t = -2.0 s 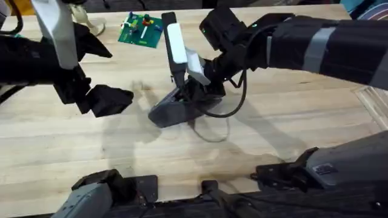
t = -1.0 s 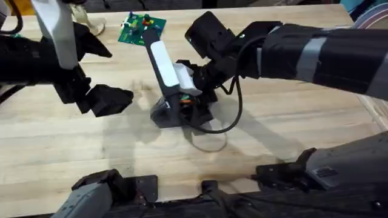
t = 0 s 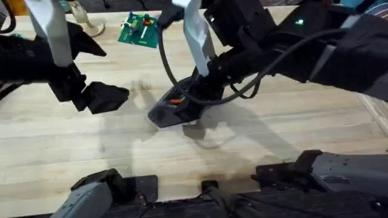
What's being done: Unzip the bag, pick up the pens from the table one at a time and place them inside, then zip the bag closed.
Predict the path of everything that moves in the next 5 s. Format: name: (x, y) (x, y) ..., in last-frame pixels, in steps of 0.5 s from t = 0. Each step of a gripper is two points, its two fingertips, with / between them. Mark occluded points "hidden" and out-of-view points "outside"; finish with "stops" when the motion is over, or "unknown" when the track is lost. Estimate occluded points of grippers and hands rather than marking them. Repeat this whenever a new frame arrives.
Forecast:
robot's left gripper: (107, 52)/(129, 84) (123, 76)/(133, 103) (139, 86)/(138, 112) (147, 88)/(144, 113) (148, 88)/(144, 113) (150, 82)/(149, 108) (150, 82)/(149, 107) (142, 81)/(142, 106) (131, 80)/(133, 104) stops
robot's right gripper: (175, 108)/(188, 82) (172, 106)/(190, 85) (171, 105)/(191, 85) (170, 103)/(192, 88) (163, 96)/(189, 90) (152, 104)/(178, 99) (150, 108)/(175, 103) (146, 111)/(169, 106) (145, 100)/(163, 102) (149, 84)/(165, 87) (165, 70)/(186, 60)

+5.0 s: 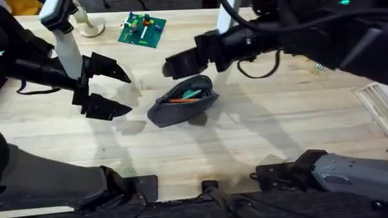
robot's left gripper: (131, 80)/(133, 104) (131, 80)/(133, 104) (131, 80)/(133, 104) (131, 80)/(133, 104) (131, 80)/(133, 104) (131, 80)/(133, 104) (131, 80)/(133, 104) (131, 80)/(133, 104) (132, 76)/(135, 100) (142, 74)/(143, 99) (153, 80)/(153, 100)
robot's right gripper: (165, 70)/(186, 60) (163, 100)/(172, 63) (166, 101)/(165, 61) (164, 111)/(163, 74) (164, 115)/(163, 82) (161, 112)/(160, 82) (159, 107)/(159, 91) (159, 100)/(159, 100) (156, 93)/(156, 93) (160, 79)/(160, 78) (161, 79)/(161, 79)

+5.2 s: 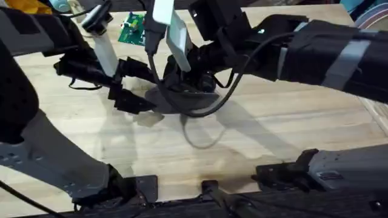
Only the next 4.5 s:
robot's left gripper: (160, 81)/(159, 101) (161, 90)/(161, 90) (160, 90)/(160, 90) (162, 89)/(162, 89) (161, 90)/(161, 90) (160, 90)/(160, 91) (160, 90)/(160, 90) (161, 80)/(160, 100) (161, 80)/(160, 100) (151, 59)/(149, 82)
robot's right gripper: (161, 79)/(161, 79) (163, 82)/(163, 82) (199, 84)/(199, 84) (228, 73)/(228, 73) (237, 88)/(237, 88) (237, 86)/(237, 86) (246, 73)/(264, 49) (258, 75)/(279, 49) (259, 80)/(280, 55) (263, 80)/(284, 55)

